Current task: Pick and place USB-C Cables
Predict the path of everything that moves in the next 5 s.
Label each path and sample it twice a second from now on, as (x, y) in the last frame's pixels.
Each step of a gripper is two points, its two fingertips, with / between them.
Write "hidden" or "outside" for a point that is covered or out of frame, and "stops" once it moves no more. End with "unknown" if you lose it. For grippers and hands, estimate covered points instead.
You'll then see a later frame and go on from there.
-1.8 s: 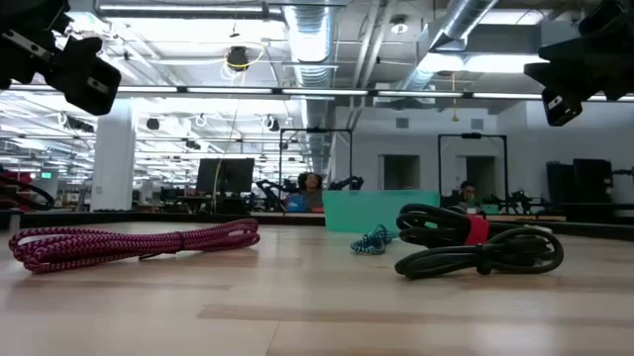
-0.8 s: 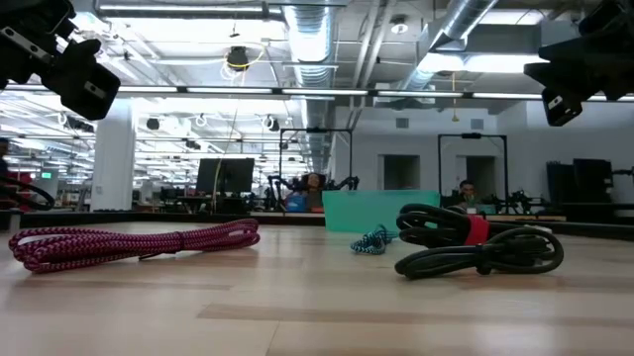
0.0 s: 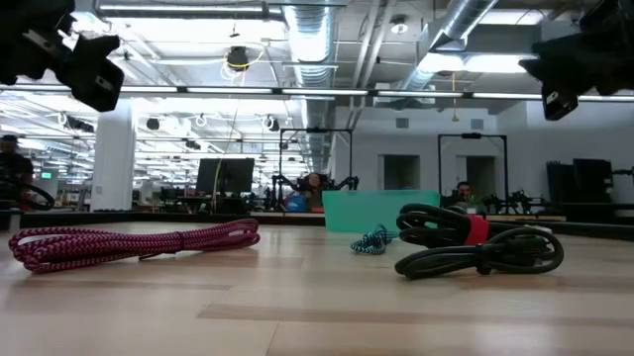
robot's left gripper: (114, 41)/(72, 8) (147, 54)/(126, 26) (160, 68)/(153, 43) (161, 28)/outside (156, 13)/outside outside (135, 56)/(135, 24) (166, 71)/(164, 36) outside outside (186, 96)/(197, 64)
robot's right gripper: (530, 47)/(516, 64) (532, 15)/(517, 36) (532, 6)/(517, 27) outside/(515, 0) outside outside outside outside outside (481, 46)/(481, 59) (436, 30)/(432, 43)

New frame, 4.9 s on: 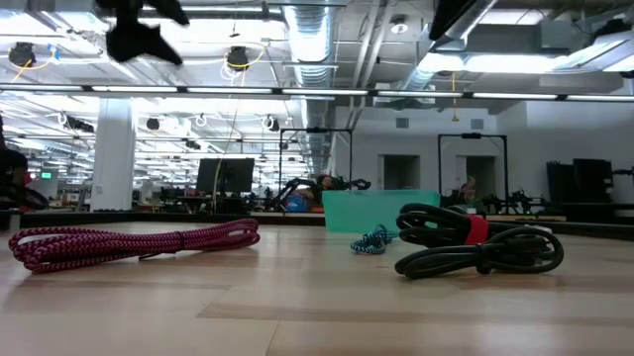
teal braided cable: (373, 240) (373, 240) (373, 240) (373, 240) (365, 239) (350, 236) (339, 233) stops
robot's left gripper: (181, 67)/(187, 33) (206, 149)/(219, 125) (295, 157)/(312, 149) (357, 195)/(383, 192) (357, 236)/(385, 237) (346, 242)/(347, 243) (345, 236)/(345, 236) (351, 218)/(351, 218) (332, 119)/(332, 119) (339, 128)/(346, 121) (337, 203)/(353, 205)
robot's right gripper: (440, 28)/(436, 42) (432, 26)/(435, 38) (438, 11)/(447, 28) (478, 2)/(486, 21) outside/(485, 8) outside outside outside outside outside outside

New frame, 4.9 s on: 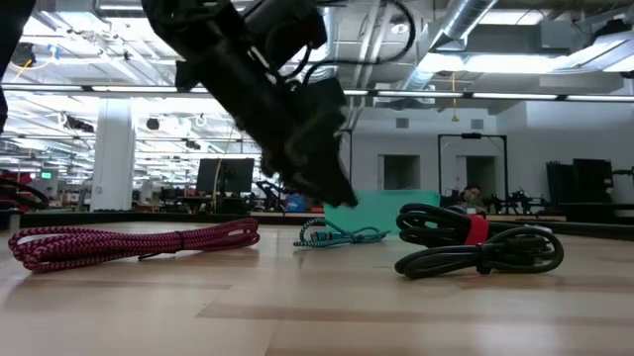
teal braided cable: (341, 233) (341, 233) (341, 233) (342, 234) (343, 234) (325, 96) (275, 14) hidden hidden hidden hidden
robot's left gripper: (337, 204)/(352, 205) (334, 201)/(350, 205) (339, 208)/(355, 212) (336, 236)/(352, 243) (342, 261)/(343, 261) (352, 121)/(352, 121) outside outside outside outside outside

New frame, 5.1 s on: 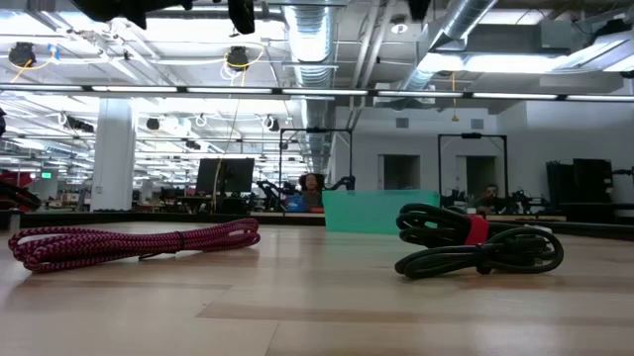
teal braided cable: hidden hidden hidden (299, 5) (307, 8) (316, 14) (352, 81) (378, 167) hidden hidden hidden
robot's left gripper: outside outside outside outside (316, 9)/(316, 2) (284, 47)/(284, 26) (253, 56)/(254, 40) (250, 61)/(251, 46) (249, 64)/(251, 50) (248, 68)/(250, 55) (227, 98)/(228, 86)
robot's right gripper: outside outside outside outside outside outside (349, 76)/(349, 77) (366, 159)/(367, 159) (366, 195)/(369, 195) (357, 189)/(364, 190) (369, 101)/(377, 108)

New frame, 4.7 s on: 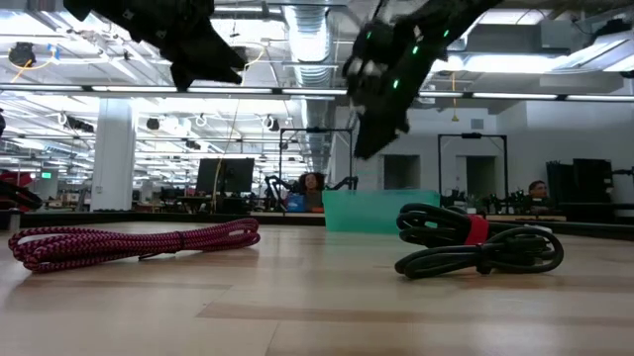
black cable with red strap: (466, 228) (466, 228) (466, 228) (466, 228) (466, 228) (466, 228) (466, 228) (466, 228) (468, 226) (423, 133) hidden
robot's left gripper: (240, 81)/(242, 69) (226, 96)/(227, 82) (250, 86)/(251, 71) (331, 116)/(333, 100) (396, 103)/(404, 91) (411, 142)/(422, 134) (453, 164)/(471, 161) (452, 214)/(468, 218) (428, 256)/(433, 258) (418, 167)/(419, 166) (295, 20)/(295, 17)
robot's right gripper: (354, 155)/(363, 159) (383, 51)/(391, 64) outside/(406, 1) outside outside outside outside outside outside outside outside

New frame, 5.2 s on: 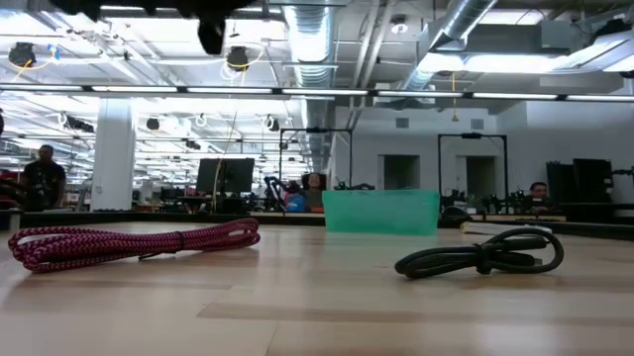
robot's left gripper: outside outside outside outside outside (243, 58)/(241, 44) outside (127, 113)/(127, 113) (205, 158)/(205, 158) outside outside
robot's right gripper: outside outside outside outside outside outside outside outside outside outside (381, 25)/(385, 29)

